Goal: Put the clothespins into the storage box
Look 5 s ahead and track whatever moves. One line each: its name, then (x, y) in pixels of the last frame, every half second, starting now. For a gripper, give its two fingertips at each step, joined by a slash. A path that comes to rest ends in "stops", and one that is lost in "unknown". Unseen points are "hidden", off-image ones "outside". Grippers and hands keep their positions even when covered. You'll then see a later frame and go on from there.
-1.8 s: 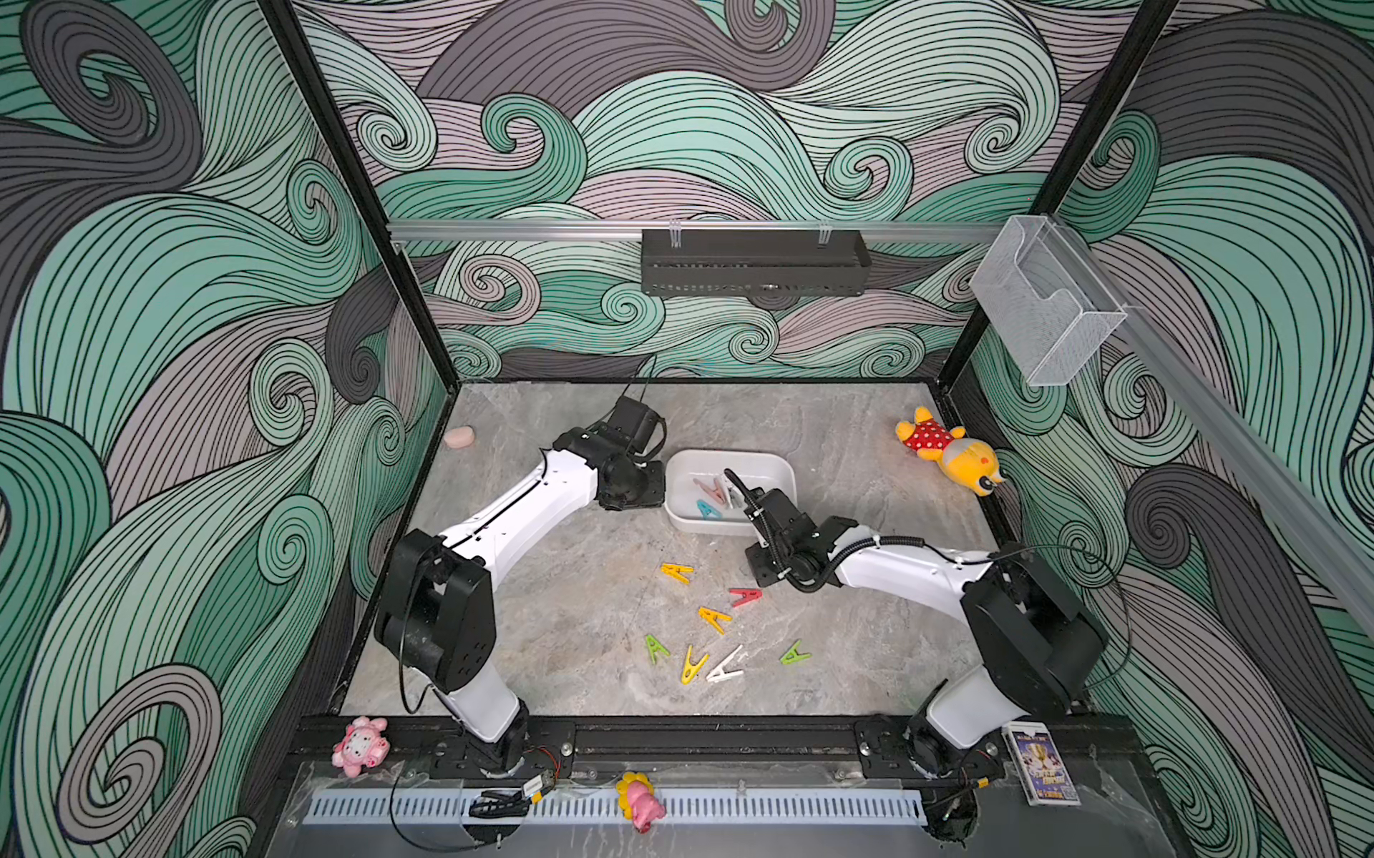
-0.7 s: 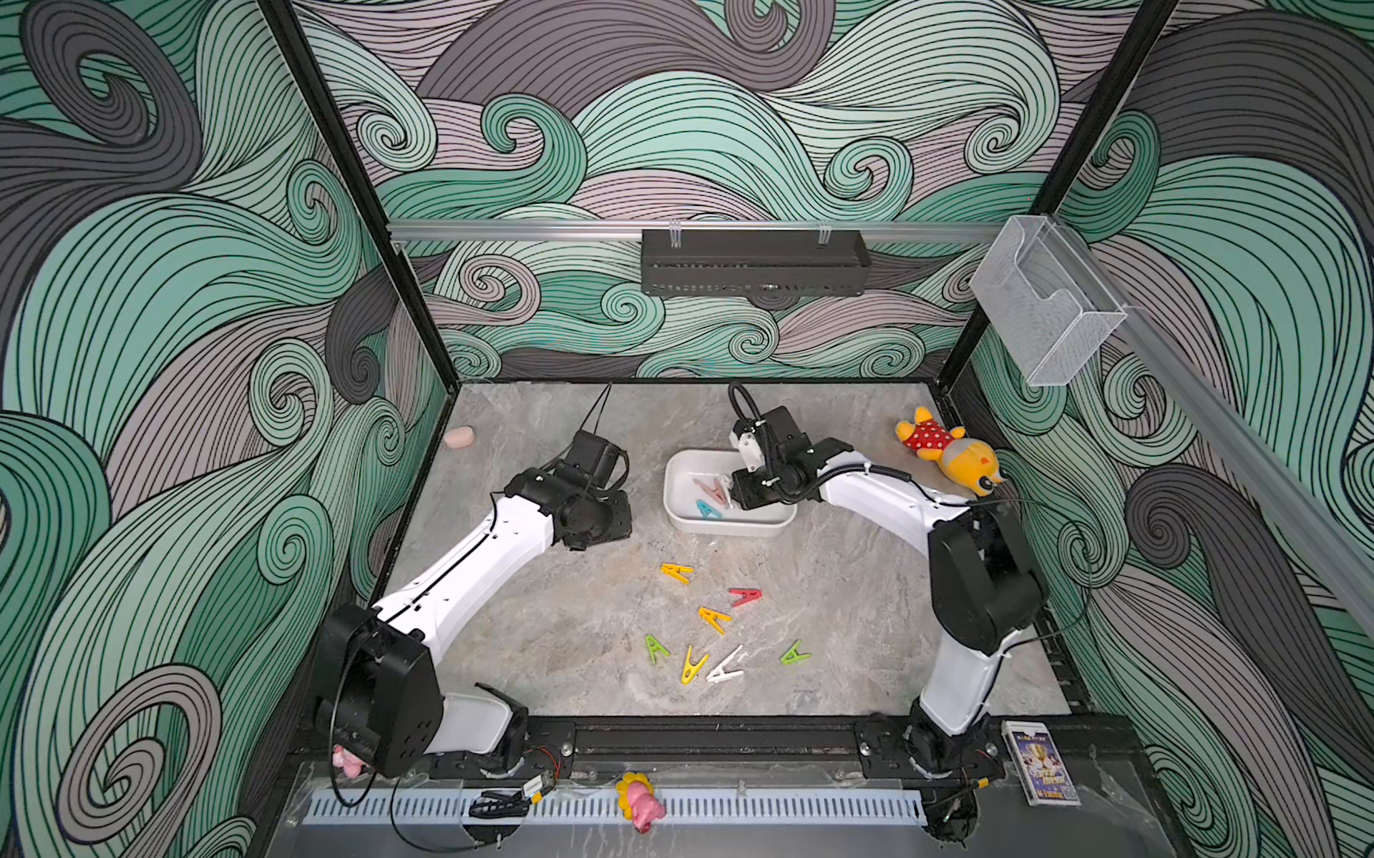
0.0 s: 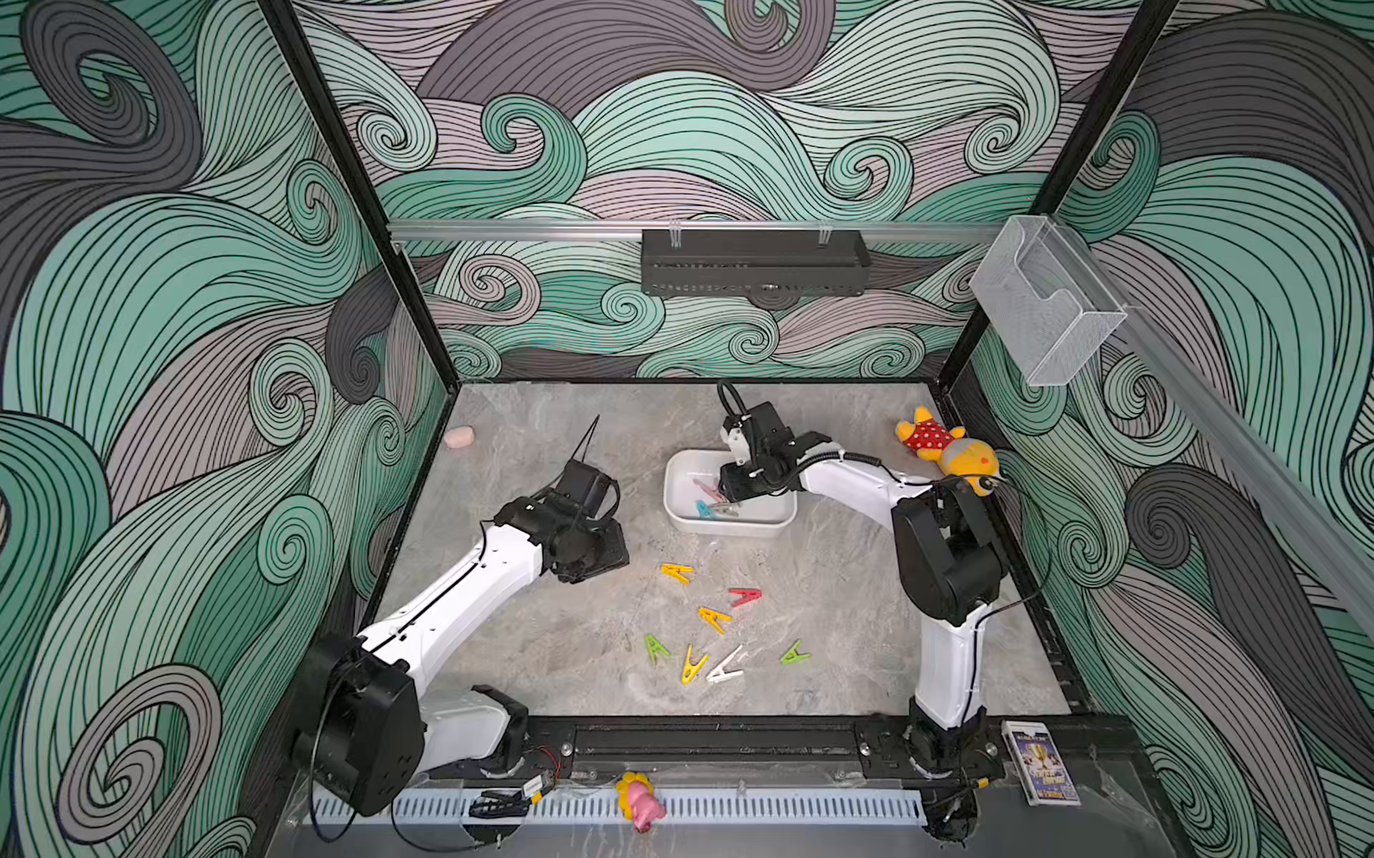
green clothespin: (655, 646) (655, 646) (655, 646) hidden (655, 646) (654, 646) hidden hidden (711, 491) stops
robot's left gripper: (601, 567)/(628, 556) (622, 611)/(649, 601) (641, 651)/(668, 641) (636, 659)/(662, 649) (642, 658)/(660, 651) (649, 654)/(655, 652) (647, 631)/(653, 630) (697, 472)/(703, 471) (715, 482)/(721, 481) (711, 486)/(726, 484) (693, 467)/(709, 465)
robot's right gripper: (721, 488)/(738, 484) (739, 491)/(760, 485) (735, 515)/(755, 510) (734, 519)/(754, 514) (735, 524)/(754, 520) (734, 525)/(754, 521) (739, 522)/(758, 517) (770, 520)/(792, 516) (804, 564)/(829, 562) (809, 573)/(834, 570) (805, 588)/(831, 587)

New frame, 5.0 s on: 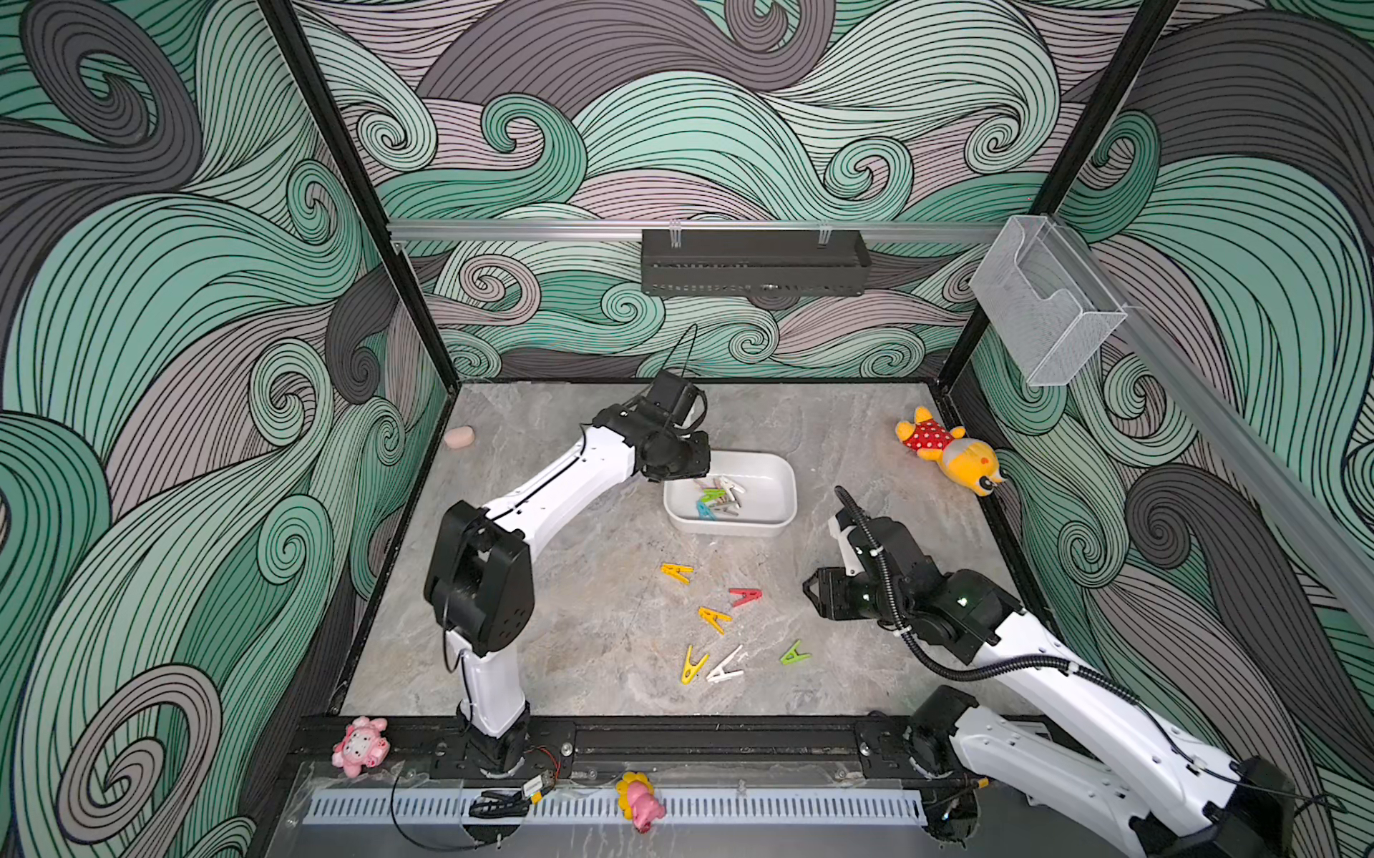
robot's left gripper: (693, 467)/(709, 465) (668, 489)/(685, 487) (645, 493)/(662, 490) (640, 495)/(657, 492) (633, 495)/(650, 492) (629, 497)/(646, 494) (630, 499)/(647, 496) (632, 498)/(650, 495) (621, 494)/(639, 491) (600, 499)/(620, 495) (584, 519)/(605, 515)
robot's right gripper: (805, 588)/(831, 587) (794, 651)/(824, 653) (784, 663)/(822, 676) (770, 662)/(806, 676) (758, 643)/(793, 650) (756, 644)/(784, 644) (763, 650)/(785, 647) (771, 650)/(784, 647) (776, 639)/(788, 636) (747, 509)/(759, 508) (730, 485)/(741, 484)

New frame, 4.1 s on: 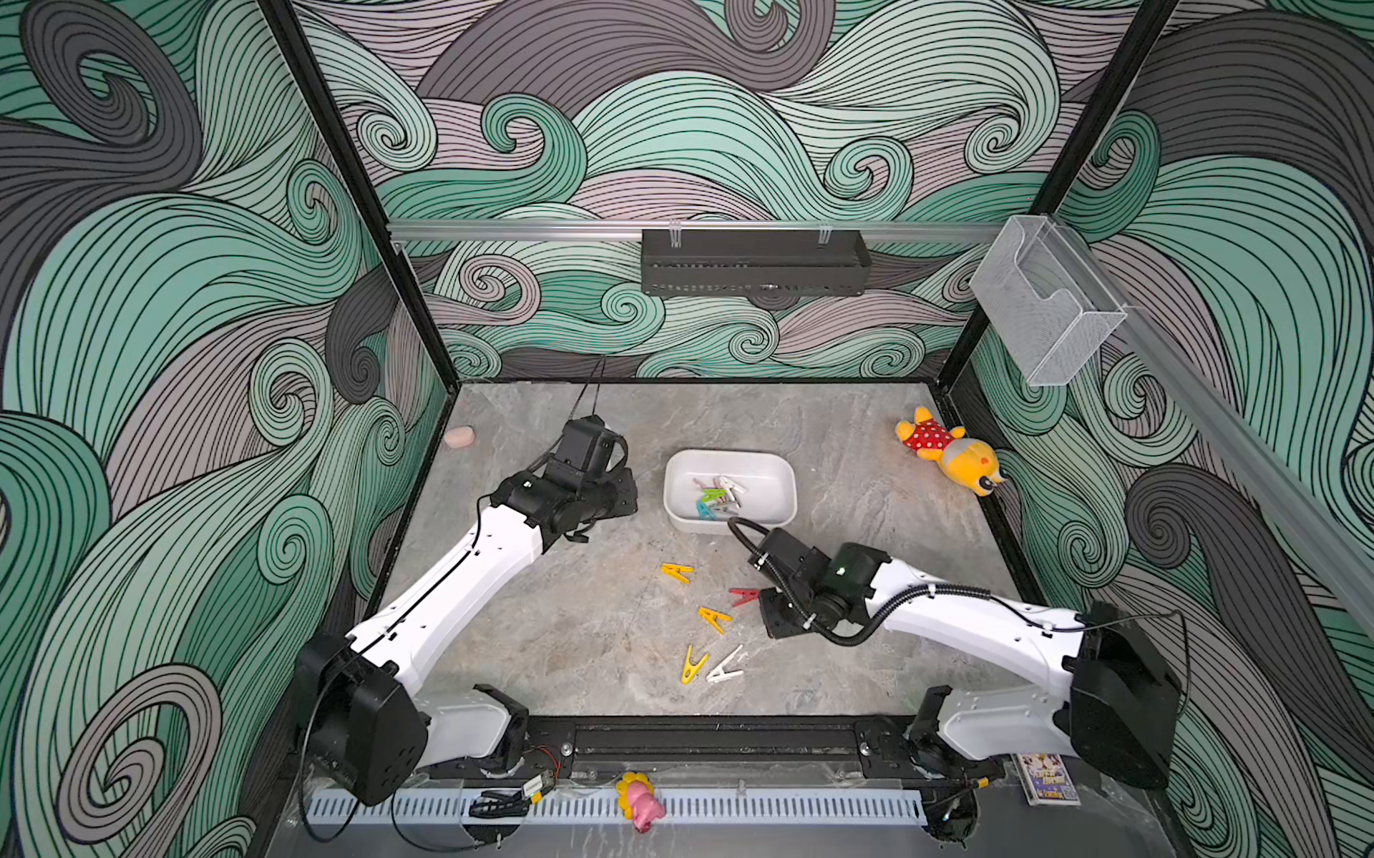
orange clothespin: (676, 573) (676, 573) (676, 573) (676, 573) (676, 573) (676, 573) (676, 573) (676, 574) (674, 581) (670, 574) (681, 528)
robot's left gripper: (616, 494)/(635, 490) (596, 503)/(616, 499) (584, 521)/(605, 517) (602, 535)/(622, 531) (627, 580)/(650, 570) (649, 582)/(671, 567) (660, 578)/(680, 562) (662, 580)/(681, 564) (665, 582)/(673, 575) (662, 581)/(669, 576) (663, 531)/(669, 527)
robot's right gripper: (770, 620)/(782, 618) (738, 493)/(749, 492) (732, 489)/(742, 488) (728, 475)/(744, 473) (738, 480)/(756, 479) (744, 499)/(762, 497) (747, 514)/(766, 512) (756, 523)/(775, 521) (761, 522)/(779, 520) (762, 517)/(781, 516) (771, 529)/(790, 528)

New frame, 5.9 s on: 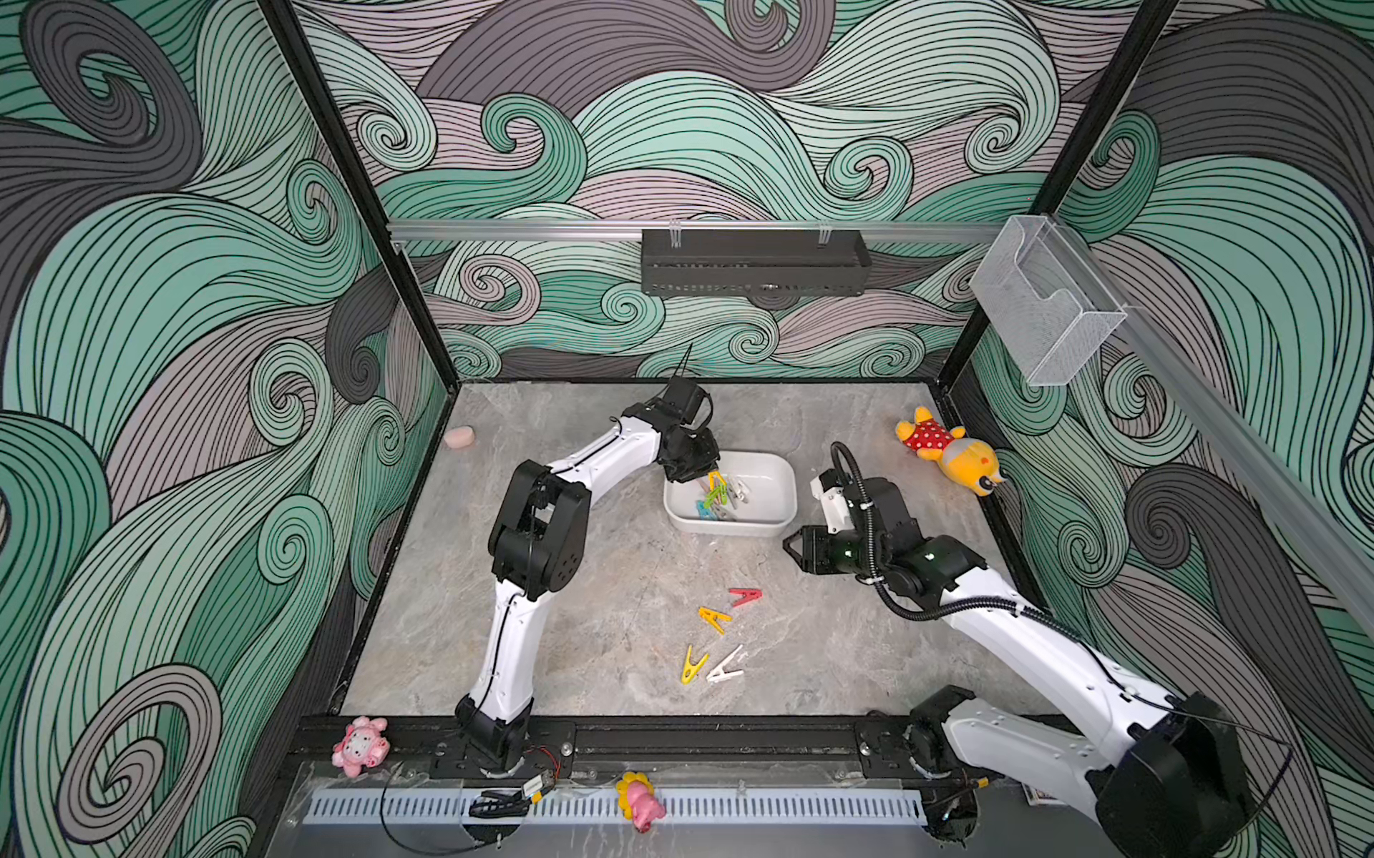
robot's left gripper: (710, 472)/(717, 469) (701, 474)/(718, 467) (688, 460)/(707, 453) (652, 472)/(672, 464) (642, 478)/(661, 469) (641, 480)/(660, 471) (638, 481)/(657, 472) (635, 479)/(654, 469) (629, 480)/(648, 471) (627, 479)/(646, 469) (614, 490)/(633, 480)
robot's right gripper: (784, 545)/(804, 545) (773, 553)/(795, 548) (735, 577)/(760, 557) (727, 613)/(751, 587) (721, 613)/(745, 585) (726, 607)/(749, 583) (724, 612)/(745, 592) (728, 625)/(747, 609) (737, 620)/(751, 608) (740, 618)/(750, 609) (749, 606)/(756, 600)

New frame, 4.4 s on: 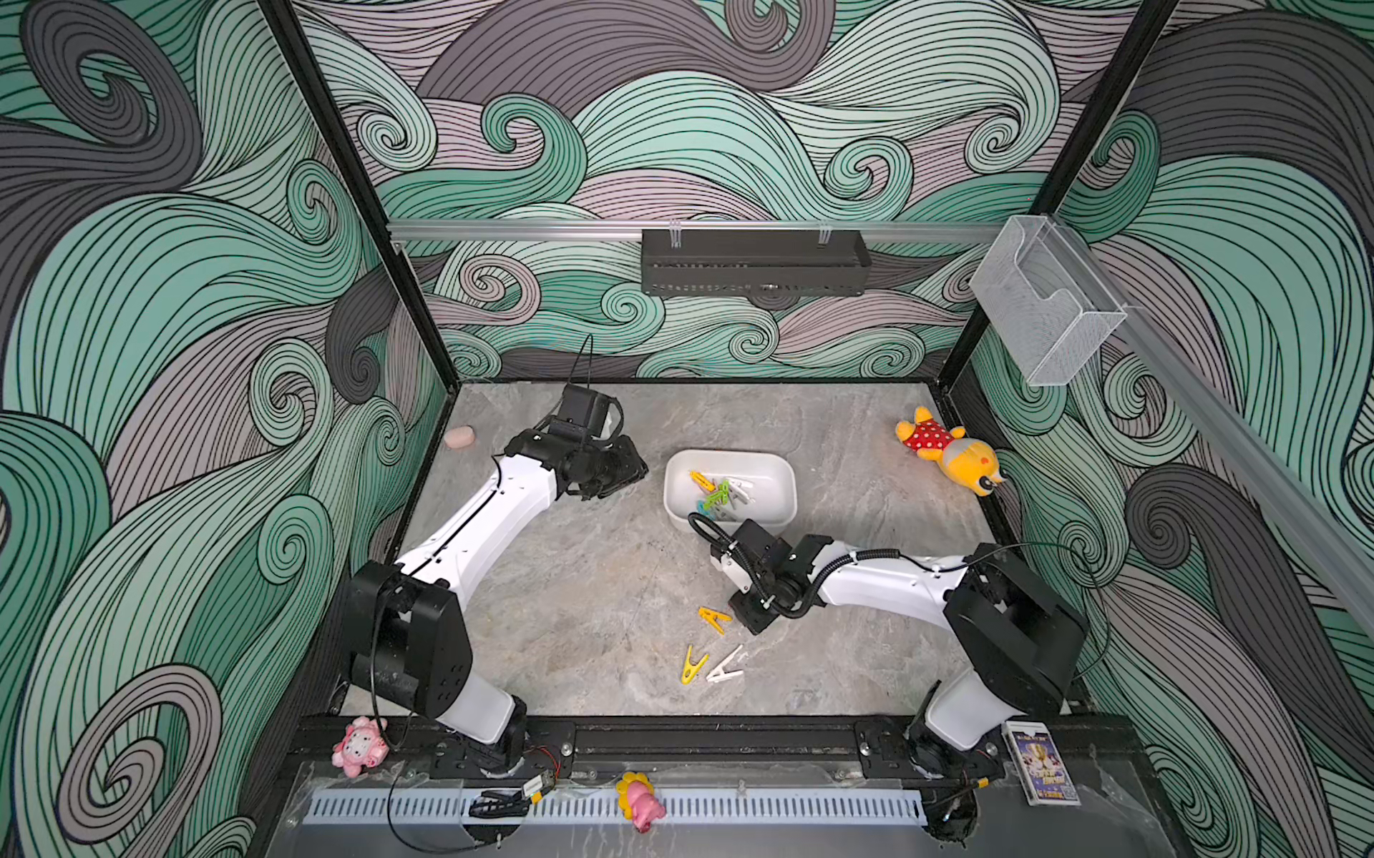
robot's left gripper: (628, 479)/(646, 469) (620, 487)/(640, 477) (600, 505)/(618, 494) (594, 522)/(613, 509) (599, 523)/(617, 510) (615, 533)/(632, 520) (649, 588)/(674, 583) (671, 666)/(697, 677) (673, 671)/(698, 685) (677, 668)/(696, 680) (680, 672)/(690, 677)
robot's right gripper: (739, 619)/(750, 609) (747, 610)/(754, 604) (735, 543)/(743, 536) (723, 498)/(731, 494) (722, 497)/(734, 491) (729, 482)/(744, 475) (742, 535)/(761, 525) (745, 528)/(766, 518) (755, 535)/(776, 525) (762, 536)/(784, 526) (767, 538)/(789, 528)

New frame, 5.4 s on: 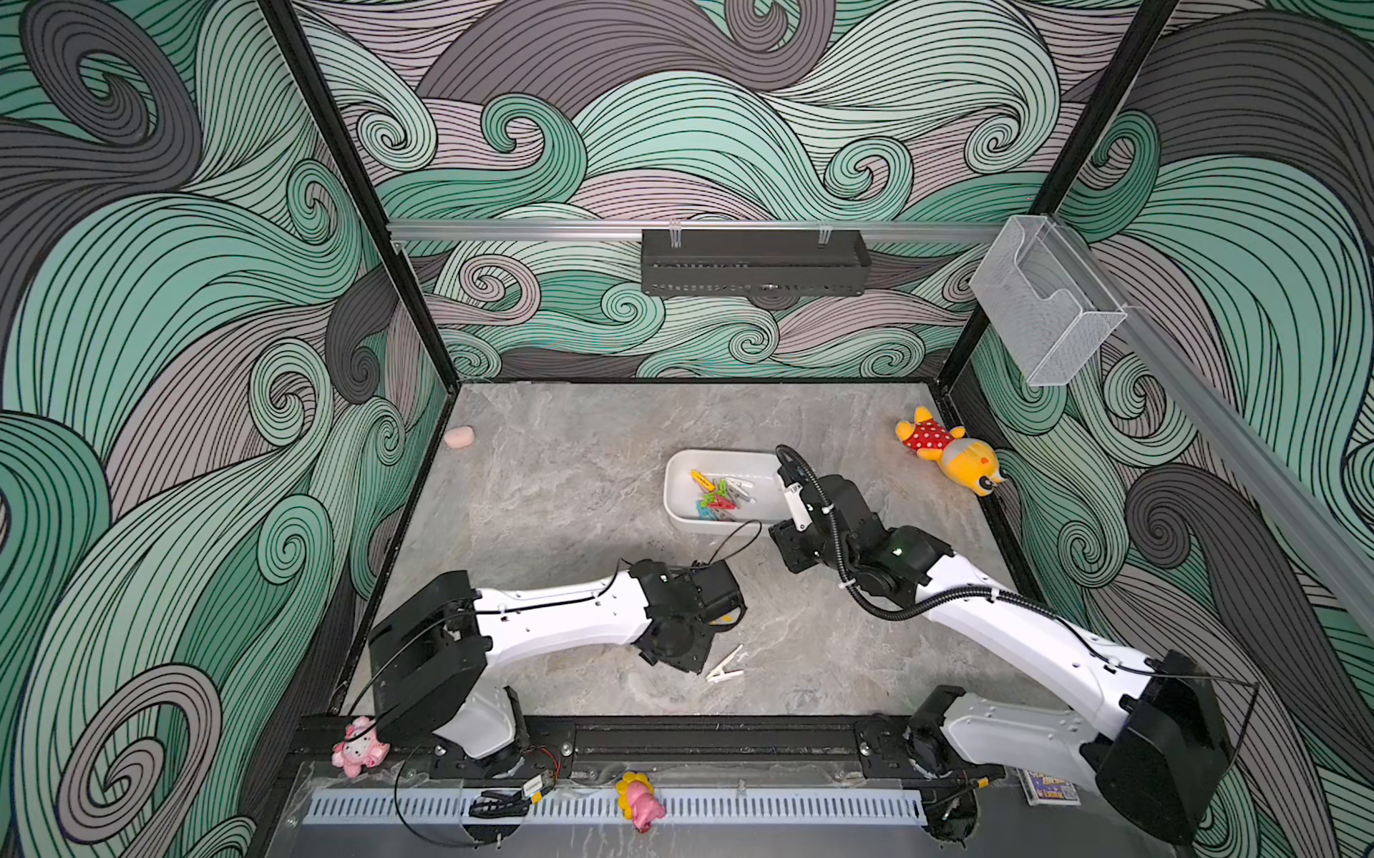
robot's left gripper: (676, 650)/(687, 654) (688, 535)/(699, 535) (707, 482)/(716, 482) (698, 498)/(714, 497) (690, 487)/(712, 486) (667, 506)/(690, 505) (658, 511)/(681, 510) (653, 503)/(676, 502) stops
robot's right gripper: (771, 532)/(793, 522) (782, 534)/(806, 525) (783, 542)/(807, 533) (778, 544)/(803, 535) (771, 544)/(796, 536) (758, 599)/(795, 596) (742, 637)/(786, 645) (704, 660)/(740, 675) (696, 671)/(730, 688) (697, 665)/(731, 683) (707, 656)/(741, 669)

